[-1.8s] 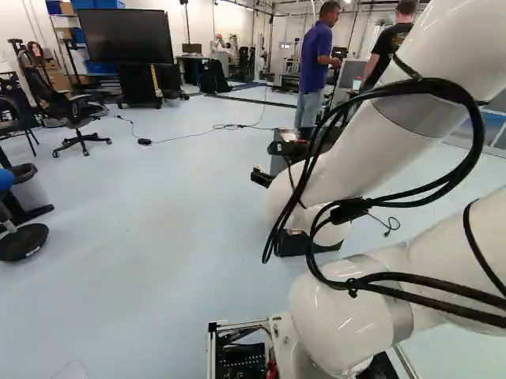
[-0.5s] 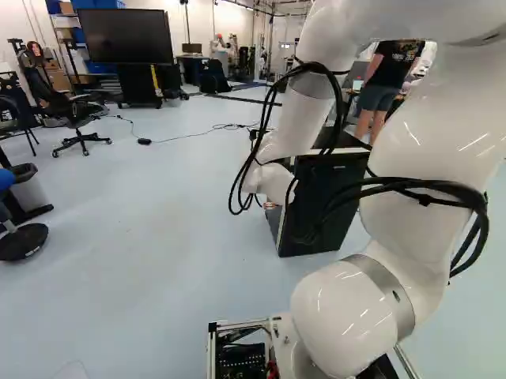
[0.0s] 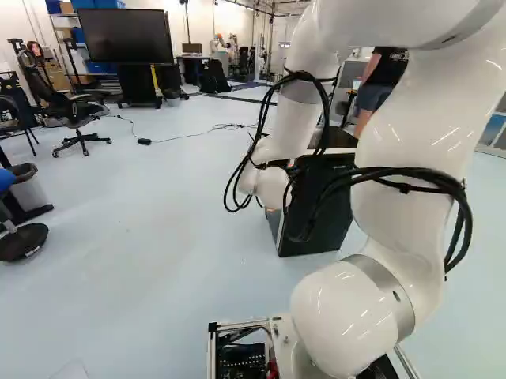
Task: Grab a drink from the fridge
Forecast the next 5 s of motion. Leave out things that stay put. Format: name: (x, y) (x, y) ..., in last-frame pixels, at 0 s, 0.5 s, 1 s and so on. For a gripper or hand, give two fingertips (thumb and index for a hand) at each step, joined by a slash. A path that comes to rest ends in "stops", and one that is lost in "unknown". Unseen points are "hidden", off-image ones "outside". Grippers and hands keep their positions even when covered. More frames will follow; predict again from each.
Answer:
robot's right gripper: (257, 161)/(288, 166) (269, 162)/(300, 170) (277, 163)/(307, 172) (282, 164)/(310, 173) (284, 159)/(312, 170) (286, 158)/(313, 169) (290, 157)/(317, 169) (295, 157)/(321, 169) (297, 158)/(323, 170) (300, 161)/(328, 173) (292, 163)/(321, 174)

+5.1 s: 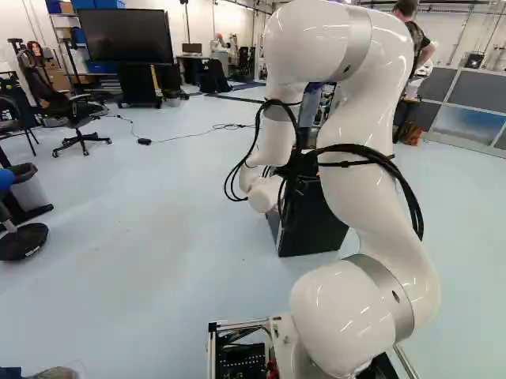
black mini fridge door: (320, 205) (320, 205) (320, 205) (320, 205) (320, 205) (320, 205) (320, 205) (324, 209) (328, 214) (333, 219) (342, 222)
robot's right gripper: (290, 163)/(318, 174) (280, 160)/(308, 170) (279, 157)/(306, 168) (282, 156)/(309, 167) (286, 156)/(312, 167) (290, 156)/(316, 168) (295, 157)/(320, 169) (300, 158)/(326, 171) (309, 164)/(337, 178) (316, 171)/(347, 186) (328, 179)/(361, 195)

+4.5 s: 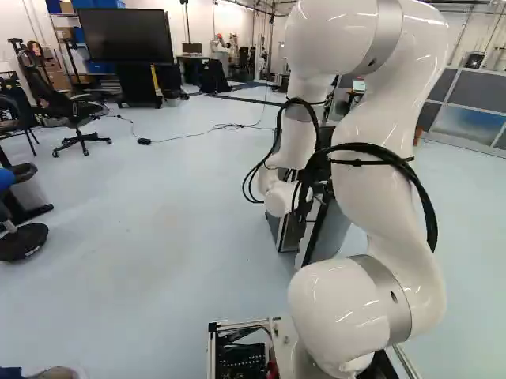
black mini fridge door: (333, 219) (342, 222) (351, 225) (360, 227) (370, 228) (381, 228) (387, 226) (392, 225) stops
robot's right gripper: (316, 171)/(347, 186) (328, 179)/(361, 195) (347, 186)/(382, 206) (368, 194)/(406, 218) (388, 198)/(425, 226) (409, 203)/(445, 233) (429, 206)/(463, 239) (443, 206)/(475, 240) (448, 214)/(483, 251) (437, 215)/(479, 252) (406, 206)/(452, 235)

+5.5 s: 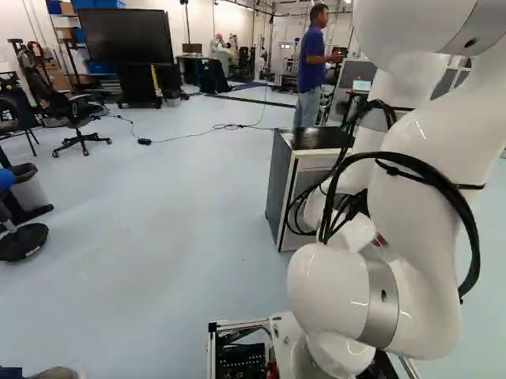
human hand: outside outside outside outside outside outside outside outside outside (0, 351)/(2, 368) (0, 366)/(25, 376)
robot's right gripper: (369, 194)/(413, 215) (336, 181)/(375, 194) (324, 175)/(360, 185) (318, 177)/(351, 186) (317, 184)/(350, 193) (325, 185)/(357, 195) (337, 184)/(369, 195) (348, 184)/(381, 197) (357, 187)/(390, 202) (363, 189)/(397, 205) (369, 192)/(403, 209)

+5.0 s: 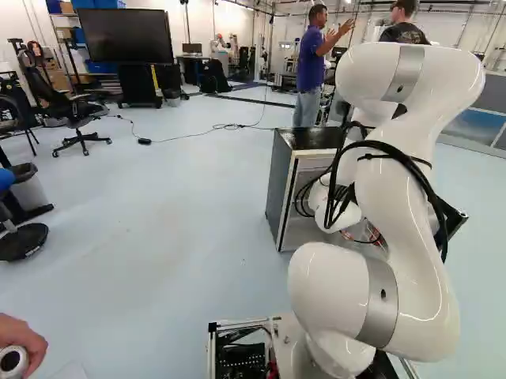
human hand: (0, 366)/(25, 376) (7, 376)/(29, 377) (5, 377)/(32, 377) (7, 377)/(31, 377) (9, 376)/(30, 375) (10, 376)/(28, 372) (9, 375)/(26, 370) (7, 375)/(24, 370) (0, 373)/(23, 371) stops
robot's right gripper: (369, 192)/(403, 209) (373, 195)/(407, 213) (370, 198)/(404, 216) (369, 195)/(402, 213) (371, 194)/(403, 213) (376, 196)/(407, 215) (380, 197)/(410, 218) (380, 199)/(407, 221) (377, 196)/(404, 217) (381, 196)/(407, 217) (385, 195)/(410, 217)

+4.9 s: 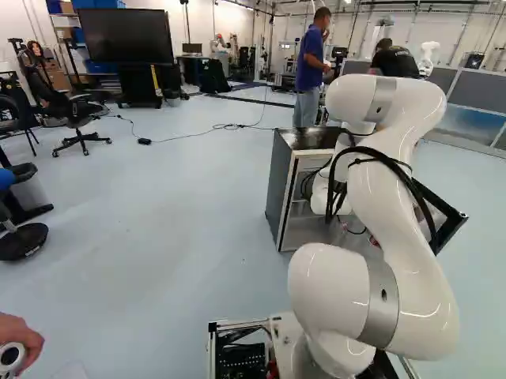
robot's right gripper: (384, 195)/(410, 217) (388, 195)/(413, 217) (392, 195)/(416, 218) (402, 201)/(412, 210) (403, 201)/(412, 210) (404, 200)/(413, 208) (405, 197)/(415, 206) (406, 199)/(415, 208) stops

